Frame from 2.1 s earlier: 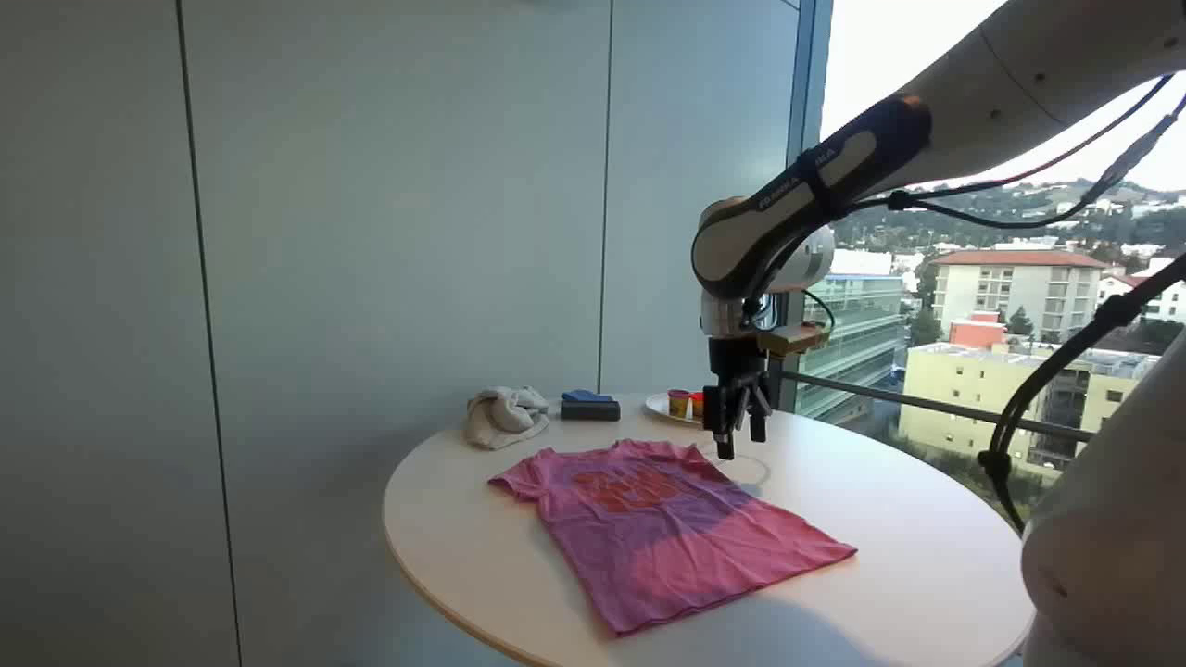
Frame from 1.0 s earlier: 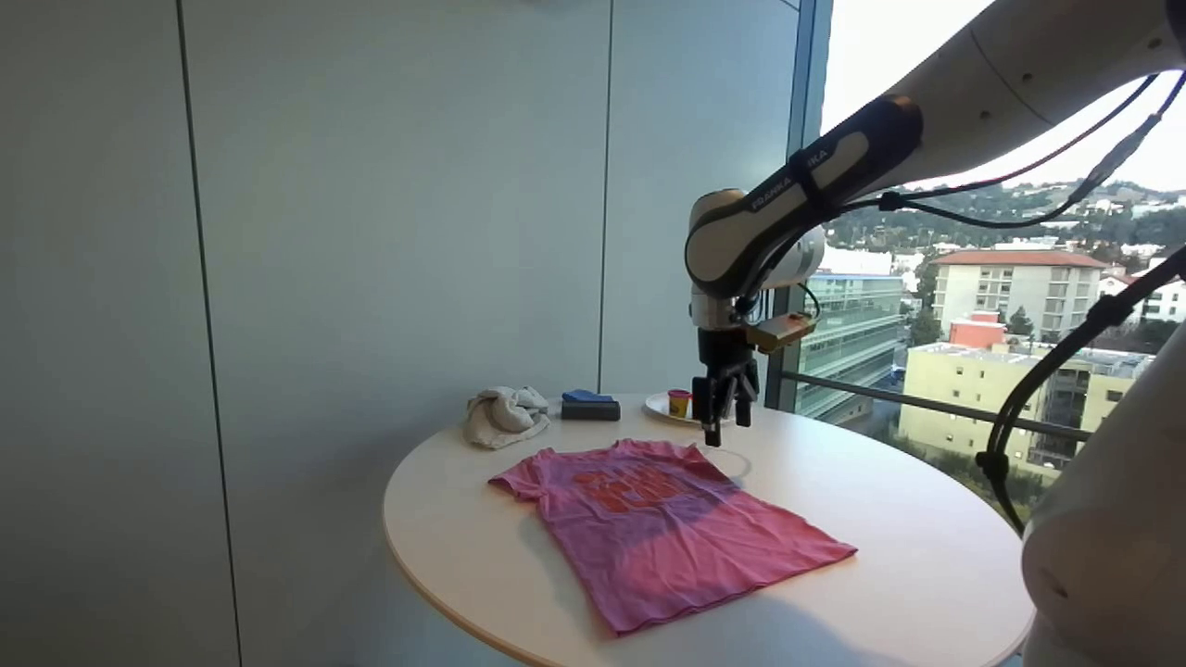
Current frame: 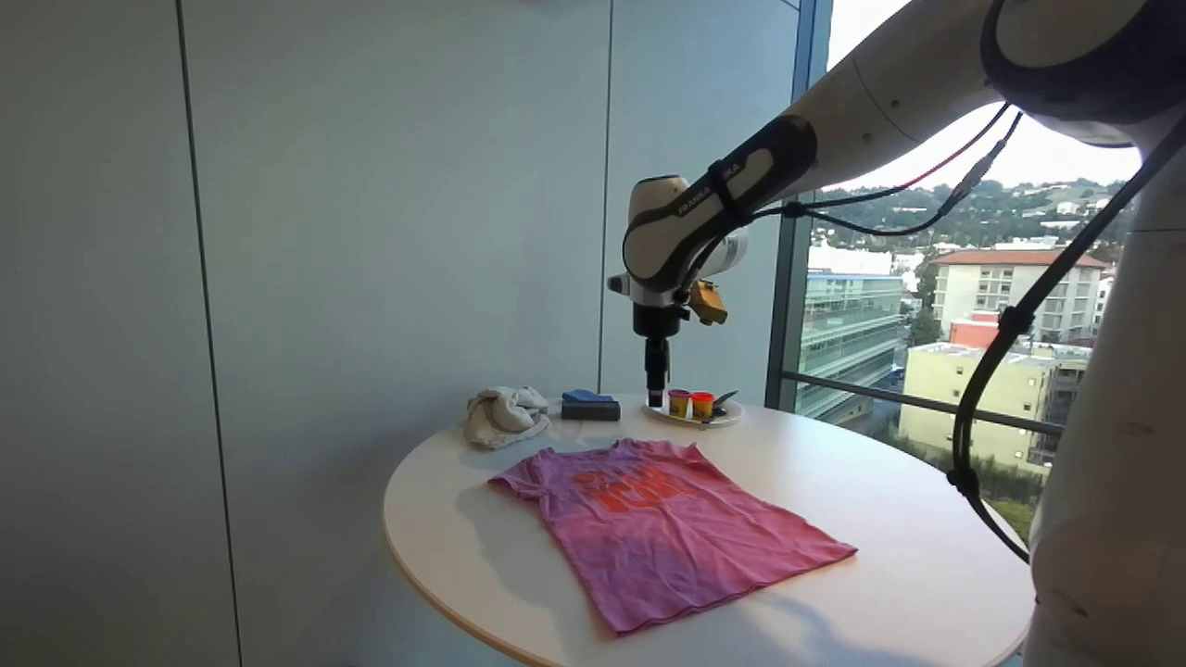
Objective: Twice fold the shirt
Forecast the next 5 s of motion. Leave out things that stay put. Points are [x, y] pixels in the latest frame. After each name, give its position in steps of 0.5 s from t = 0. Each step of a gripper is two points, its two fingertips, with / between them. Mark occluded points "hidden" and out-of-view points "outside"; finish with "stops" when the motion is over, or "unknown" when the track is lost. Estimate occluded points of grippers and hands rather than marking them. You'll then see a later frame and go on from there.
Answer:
pink t-shirt: [663, 526] [663, 526] [663, 526] [663, 526] [663, 526] [663, 526] [663, 526] [657, 520] [643, 506] [637, 495] [642, 485]
gripper: [656, 381]/[657, 405] [605, 388]/[617, 414] [574, 430]/[599, 456] [610, 437]/[640, 459] [602, 428]/[634, 447] [586, 427]/[617, 443] [579, 443]/[607, 459] [580, 448]/[600, 460] [586, 451]/[590, 454] [592, 426]/[594, 427] [637, 382]/[638, 384]

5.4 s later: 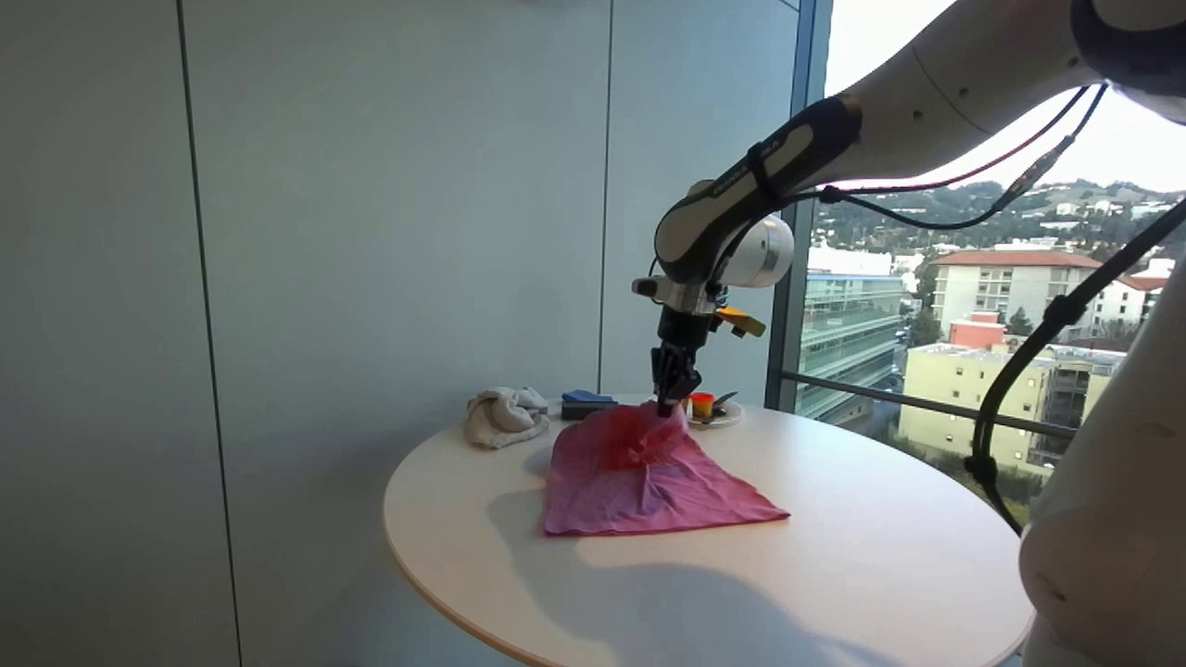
gripper: [663, 413]/[665, 415] [670, 453]/[672, 455] [682, 486]/[686, 487] [671, 501]/[690, 506] [680, 441]/[699, 454] [700, 429]/[697, 445] [721, 452]/[698, 468] [782, 475]/[743, 487] [776, 482]/[724, 486] [742, 464]/[700, 469] [710, 464]/[693, 465]

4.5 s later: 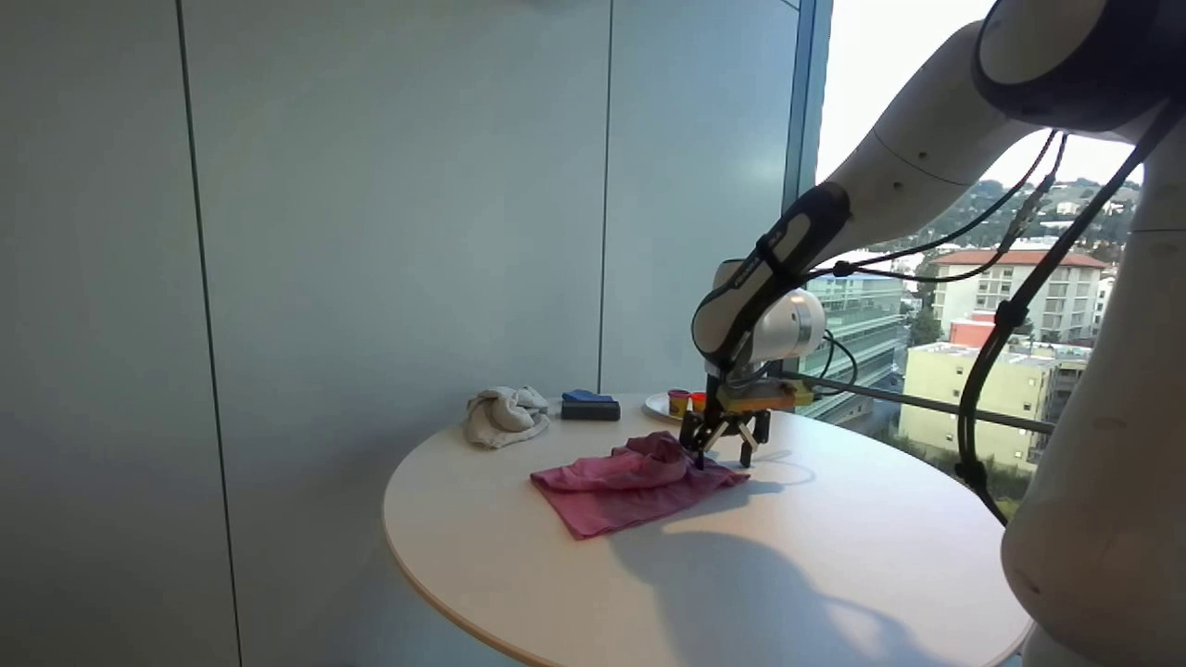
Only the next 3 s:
pink t-shirt: [636, 485] [634, 484] [637, 482] [653, 466] [652, 461] [645, 471] [648, 474]
gripper: [744, 464]/[701, 470] [713, 463]/[694, 465] [695, 464]/[695, 464] [700, 401]/[699, 401] [622, 397]/[621, 398] [607, 443]/[607, 443] [637, 480]/[637, 480]

